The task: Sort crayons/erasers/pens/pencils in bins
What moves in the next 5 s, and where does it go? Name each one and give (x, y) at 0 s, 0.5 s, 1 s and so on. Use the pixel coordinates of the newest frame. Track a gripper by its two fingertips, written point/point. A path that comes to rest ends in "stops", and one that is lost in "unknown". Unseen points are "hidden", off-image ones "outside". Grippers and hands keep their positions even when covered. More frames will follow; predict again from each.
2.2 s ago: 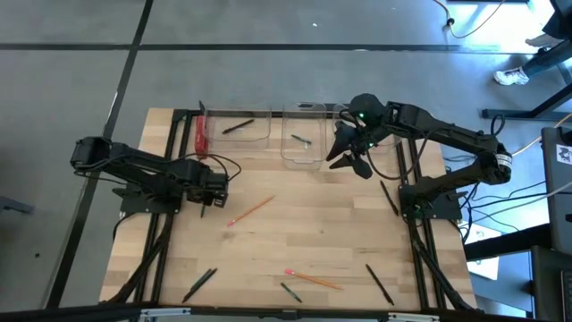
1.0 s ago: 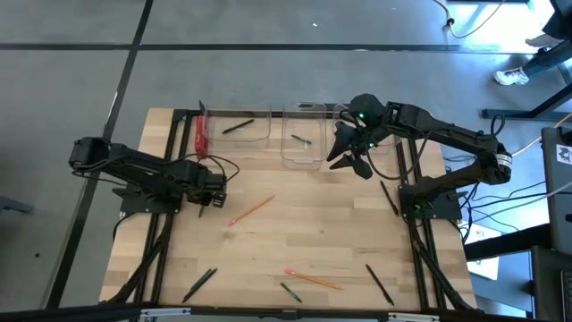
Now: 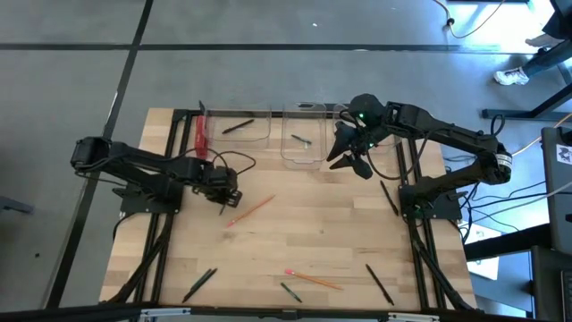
green crayon: (224, 204) (243, 181) (266, 148) (283, 137) (292, 147) (295, 150) stops
robot's left gripper: (228, 201)/(228, 201) (247, 178)/(247, 178) (267, 141)/(267, 141) (292, 129)/(292, 129) (298, 144)/(298, 144) (298, 144)/(298, 145) (296, 144)/(296, 144) (295, 142)/(298, 145) (300, 133)/(302, 137) (281, 145)/(283, 149) (250, 177)/(253, 182)
robot's right gripper: (330, 168)/(327, 161) (330, 168)/(327, 161) (329, 165)/(327, 157) (329, 164)/(327, 157) (329, 164)/(327, 157) (329, 146)/(329, 139) (329, 145)/(330, 137) (329, 145)/(330, 137) (329, 145)/(330, 137) (329, 149)/(329, 141) (330, 163)/(328, 155)

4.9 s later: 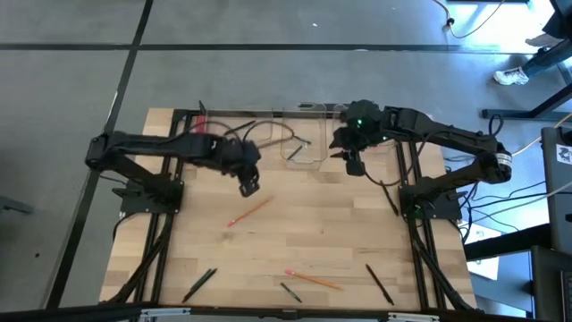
orange pencil with pink eraser: (251, 210) (251, 210) (251, 210) (251, 210) (251, 210) (251, 210) (251, 210) (252, 211) (254, 213) (264, 216) (268, 213)
robot's left gripper: (254, 170)/(256, 174) (236, 213)/(238, 218) (225, 234)/(227, 239) (229, 233)/(230, 238) (228, 224)/(229, 229) (231, 222)/(233, 226) (231, 221)/(233, 226) (231, 222)/(232, 224) (232, 223)/(232, 224) (244, 230)/(244, 230) (250, 225)/(250, 225)
robot's right gripper: (330, 157)/(329, 149) (329, 180)/(327, 171) (331, 201)/(329, 192) (334, 210)/(331, 201) stops

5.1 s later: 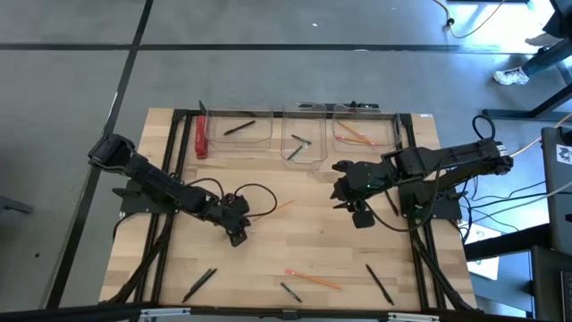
robot's right gripper: (334, 209)/(331, 200) (330, 206)/(328, 197) (330, 204)/(329, 199) (326, 206)/(324, 195) (302, 211)/(299, 201) (290, 212)/(286, 202) (288, 206)/(285, 197) (289, 210)/(285, 201) (288, 209)/(285, 200) (287, 204)/(287, 201) (288, 204)/(287, 202)

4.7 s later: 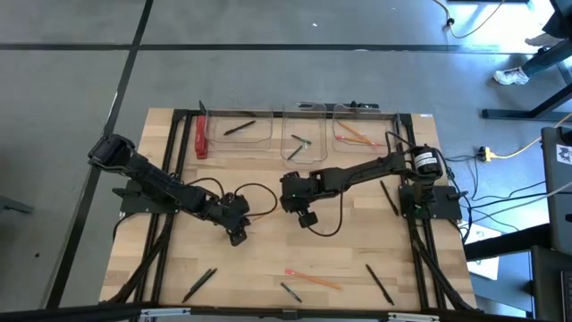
orange pencil with pink eraser: (269, 212) (270, 212) (273, 212) (279, 209) (290, 195) (324, 155) (352, 125) (361, 122) (363, 127) (362, 136) (362, 140)
robot's left gripper: (250, 224)/(250, 224) (250, 220)/(251, 223) (251, 218)/(253, 223) (251, 213)/(251, 218) (249, 211)/(250, 216) (252, 206)/(253, 212) (261, 193)/(262, 199) (262, 171)/(263, 178) (261, 171)/(262, 179) (262, 167)/(264, 174) (260, 163)/(262, 169)
robot's right gripper: (288, 204)/(287, 203) (287, 204)/(287, 202) (288, 205)/(288, 203) (295, 205)/(295, 204) (307, 198)/(307, 196) (348, 158)/(349, 156) (374, 136)/(375, 134) (384, 131)/(385, 130) (373, 137)/(374, 136) stops

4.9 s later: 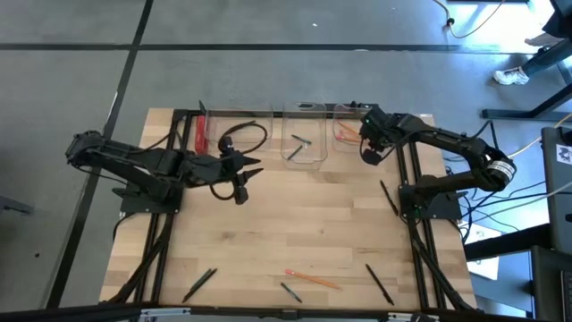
black pen: (200, 285) (200, 285) (200, 285) (200, 285) (200, 285) (200, 285) (200, 285) hidden (200, 285) (200, 285) (205, 301)
robot's left gripper: (261, 162)/(263, 169) (258, 164)/(260, 170) (255, 166)/(257, 172) (231, 195)/(234, 200) (220, 226)/(223, 231) (204, 251)/(208, 255) (203, 267)/(207, 271) stops
robot's right gripper: (374, 143)/(375, 140) (372, 140)/(374, 138) (373, 137)/(373, 136) (369, 127)/(369, 127) (344, 145)/(344, 144) (331, 184)/(331, 184) (333, 210)/(333, 210) (334, 216)/(334, 216) stops

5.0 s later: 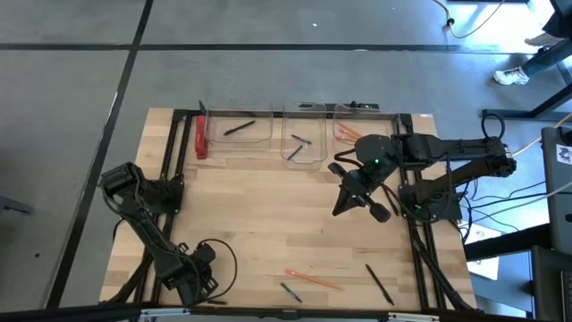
green crayon: hidden hidden hidden hidden hidden hidden (273, 186) (284, 132) (295, 129) (297, 134) (297, 139)
robot's left gripper: (201, 268)/(205, 272) (201, 269)/(203, 272) (202, 270)/(203, 270) (212, 264)/(212, 264) (227, 254)/(227, 254) (250, 233)/(250, 233) (274, 188)/(274, 188) (288, 126)/(288, 126) (297, 127)/(298, 127) (299, 137)/(299, 137) (298, 138)/(298, 138)
robot's right gripper: (334, 216)/(333, 215) (334, 216)/(333, 215) (334, 216)/(333, 215) (332, 213)/(332, 213) (330, 212)/(330, 211) (329, 210)/(329, 209) (329, 197)/(329, 197) (329, 181)/(329, 181) (328, 170)/(328, 169) stops

